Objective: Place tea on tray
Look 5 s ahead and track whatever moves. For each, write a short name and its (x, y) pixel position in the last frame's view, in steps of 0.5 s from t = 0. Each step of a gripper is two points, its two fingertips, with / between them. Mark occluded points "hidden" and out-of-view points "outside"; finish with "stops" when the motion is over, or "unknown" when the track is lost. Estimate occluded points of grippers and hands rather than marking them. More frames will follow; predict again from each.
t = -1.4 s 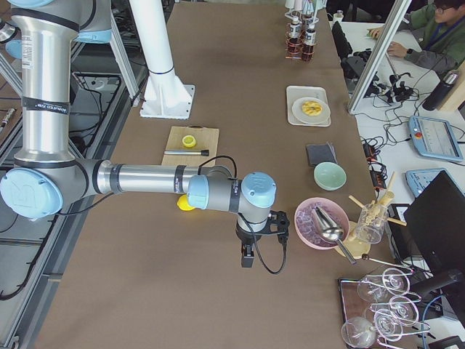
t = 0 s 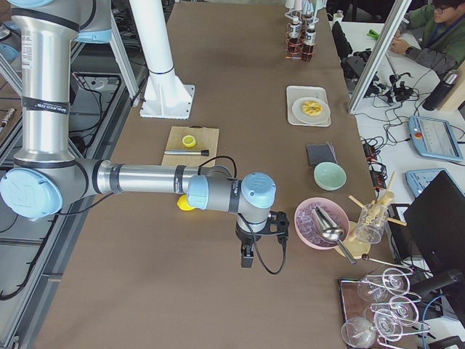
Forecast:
robot's left gripper: outside outside outside outside outside/(277, 2) (283, 8)/(281, 12) (288, 9)/(286, 15) (291, 18)/(290, 24) (295, 17)/(292, 25) (300, 14)/(297, 23) (300, 15)/(298, 23)
robot's right gripper: (244, 237)/(245, 263) (245, 236)/(246, 262) (256, 218)/(260, 243) (261, 212)/(268, 236) (260, 215)/(267, 239) (256, 218)/(263, 242) (254, 220)/(260, 244) stops

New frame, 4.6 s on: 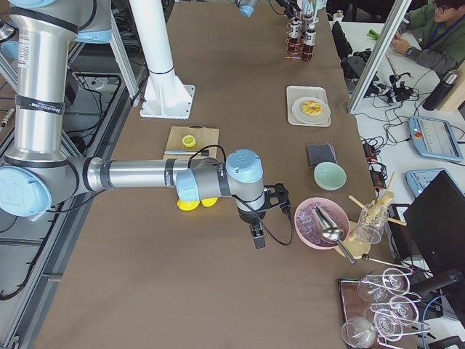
dark tea bottle with white cap: (294, 37) (294, 37) (294, 37) (294, 37) (294, 37) (294, 34) (295, 28) (294, 20) (292, 10) (290, 8) (286, 18)
robot's left gripper: (300, 13)/(298, 23) (300, 15)/(298, 24) (300, 16)/(298, 23) (299, 16)/(297, 23) (299, 19)/(298, 23) (299, 20)/(298, 23) (299, 16)/(298, 19) (303, 2)/(302, 4) outside outside (294, 5)/(293, 7)

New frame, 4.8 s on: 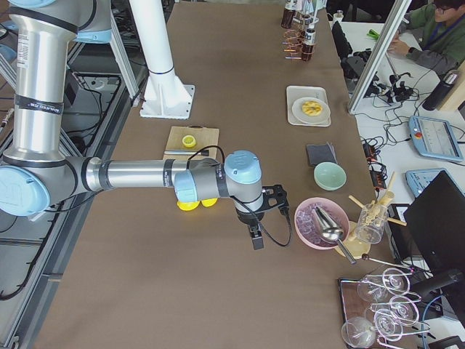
dark tea bottle with white cap: (289, 10) (278, 35) (267, 60) (258, 83) (256, 85) (255, 88) stops
robot's left gripper: outside (285, 28)/(283, 30) (270, 53)/(266, 56) (261, 67)/(258, 71) (261, 72)/(258, 76) (258, 75)/(254, 79) (257, 75)/(254, 79) (257, 75)/(254, 79) (258, 72)/(252, 79) (262, 63)/(253, 72) (279, 49)/(270, 57)

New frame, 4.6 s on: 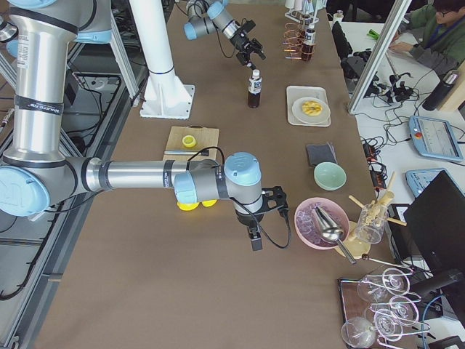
robot's left gripper: (264, 61)/(255, 71) (281, 45)/(273, 53) (284, 22)/(277, 29) (276, 13)/(270, 20) (271, 9)/(266, 16) (267, 4)/(263, 10) outside/(262, 3) stops
robot's right gripper: (252, 222)/(258, 247) (253, 221)/(259, 246) (251, 220)/(257, 245) (251, 219)/(257, 244) (252, 220)/(258, 244) (252, 219)/(258, 244) (261, 204)/(265, 228) (279, 150)/(282, 169) (277, 100)/(279, 115) (257, 72)/(259, 87) (244, 56)/(246, 68)

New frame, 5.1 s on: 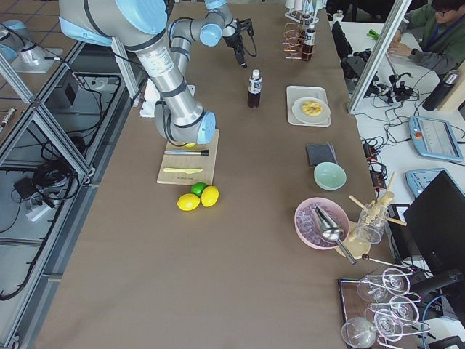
dark tea bottle with white cap: (254, 90) (254, 90) (254, 90) (254, 90) (254, 90) (254, 90) (254, 90) (254, 90) (262, 86) (273, 81) (284, 79)
robot's right gripper: (244, 56)/(246, 68) (251, 61)/(253, 73) (255, 66)/(256, 76) (256, 68)/(257, 78) (256, 69)/(257, 78) (255, 69)/(256, 78) (256, 70)/(257, 79) (258, 72)/(259, 77) (260, 72)/(261, 75) (276, 65)/(276, 69) (299, 50)/(299, 53)

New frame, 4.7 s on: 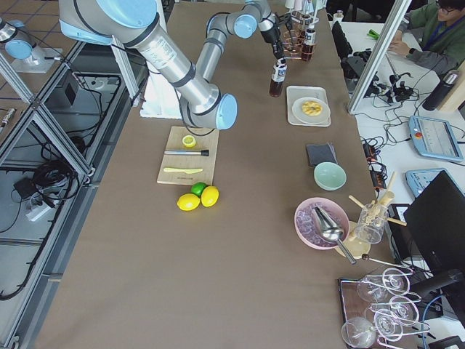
dark tea bottle with white cap: (278, 79) (289, 78) (301, 77) (311, 76) (310, 78) stops
robot's right gripper: (286, 58)/(286, 62) (306, 49)/(306, 53) (316, 57)/(316, 60) (319, 60)/(319, 64) (319, 61)/(318, 65) (317, 63)/(317, 66) (316, 63)/(316, 67) (315, 60)/(314, 68) (318, 53)/(318, 63) (318, 44)/(318, 55) (311, 70)/(313, 82)

